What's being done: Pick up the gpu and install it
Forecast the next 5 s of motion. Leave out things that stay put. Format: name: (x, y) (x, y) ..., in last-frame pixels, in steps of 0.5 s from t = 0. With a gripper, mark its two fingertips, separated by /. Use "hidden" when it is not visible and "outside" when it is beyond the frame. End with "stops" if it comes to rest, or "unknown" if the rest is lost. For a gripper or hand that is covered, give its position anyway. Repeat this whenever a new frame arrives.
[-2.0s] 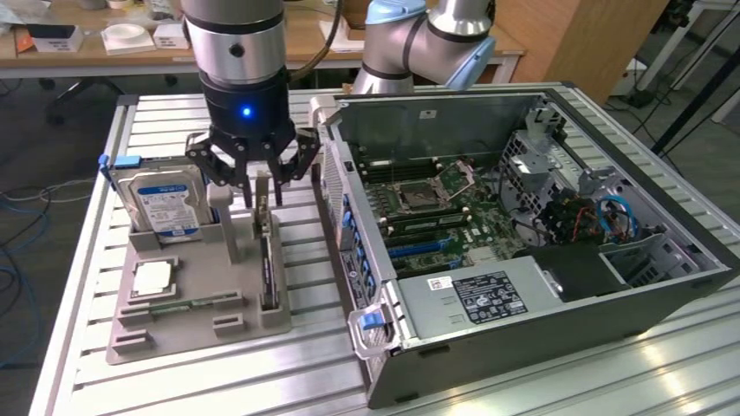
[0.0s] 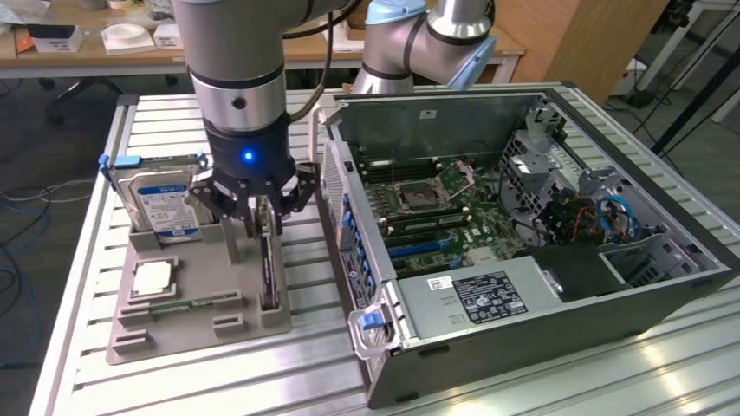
gripper: (279, 232)/(253, 235) (279, 237)/(254, 239) (280, 240)/(254, 242) (280, 241)/(254, 243) (280, 241)/(254, 243) (280, 242)/(255, 244) (280, 245)/(255, 247) (281, 250)/(256, 253) (281, 255)/(256, 257) stops

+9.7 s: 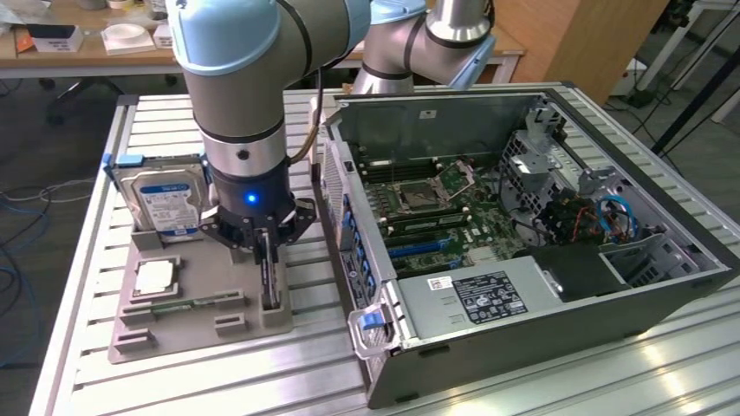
graphics card: (268, 252) (268, 252) (268, 252) (268, 251) (267, 247) (265, 242) (264, 235) (262, 225) (261, 216) (259, 207) (258, 198)
gripper: (274, 259)/(261, 261) (274, 259)/(261, 261) (274, 259)/(261, 261) (274, 259)/(261, 261) (274, 257)/(261, 258) (273, 249)/(260, 250) (272, 240)/(258, 241) (271, 230)/(257, 232) (269, 220)/(255, 221) (268, 210)/(253, 211) (267, 201)/(252, 202)

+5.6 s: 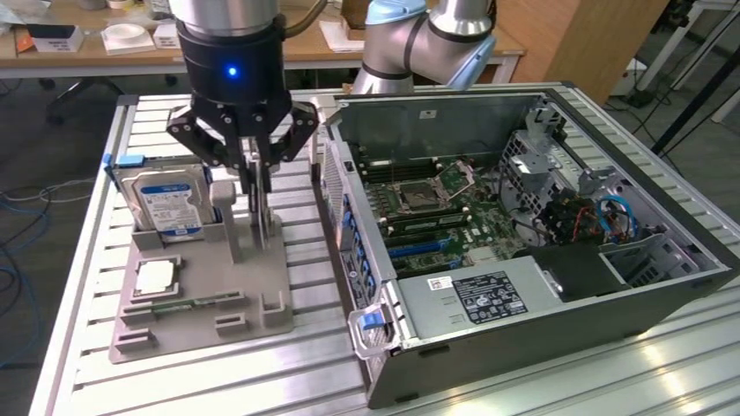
graphics card: (257, 187) (256, 184) (264, 182) (277, 179) (285, 168) (300, 160) (319, 152) (341, 148) (363, 147) (381, 145) (399, 143)
gripper: (266, 190)/(250, 191) (265, 186)/(249, 187) (269, 185)/(253, 186) (286, 183)/(270, 184) (291, 171)/(275, 172) (307, 164)/(292, 165) (325, 153)/(310, 154) (346, 150)/(330, 151) (366, 148)/(351, 149) (384, 146)/(370, 147) (401, 145)/(387, 145)

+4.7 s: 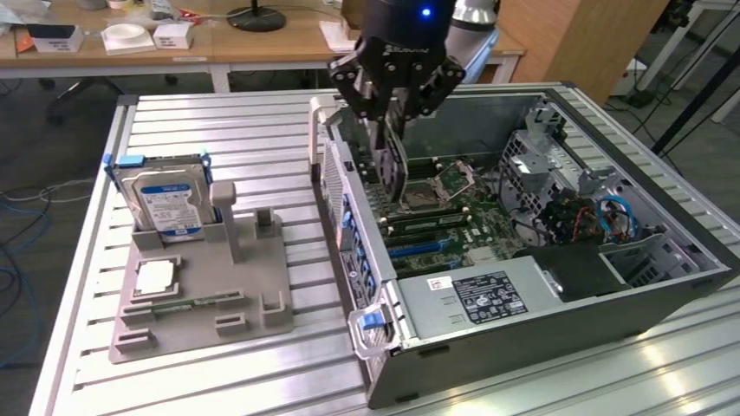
graphics card: (388, 144) (406, 143) (422, 142) (436, 141) (451, 139) (465, 138) (477, 136) (485, 134) stops
gripper: (391, 146)/(377, 147) (408, 144)/(394, 145) (423, 142)/(410, 143) (438, 141)/(425, 142) (452, 139)/(439, 141) (466, 138)/(454, 139) (479, 137)/(467, 138) (491, 135)/(480, 137) stops

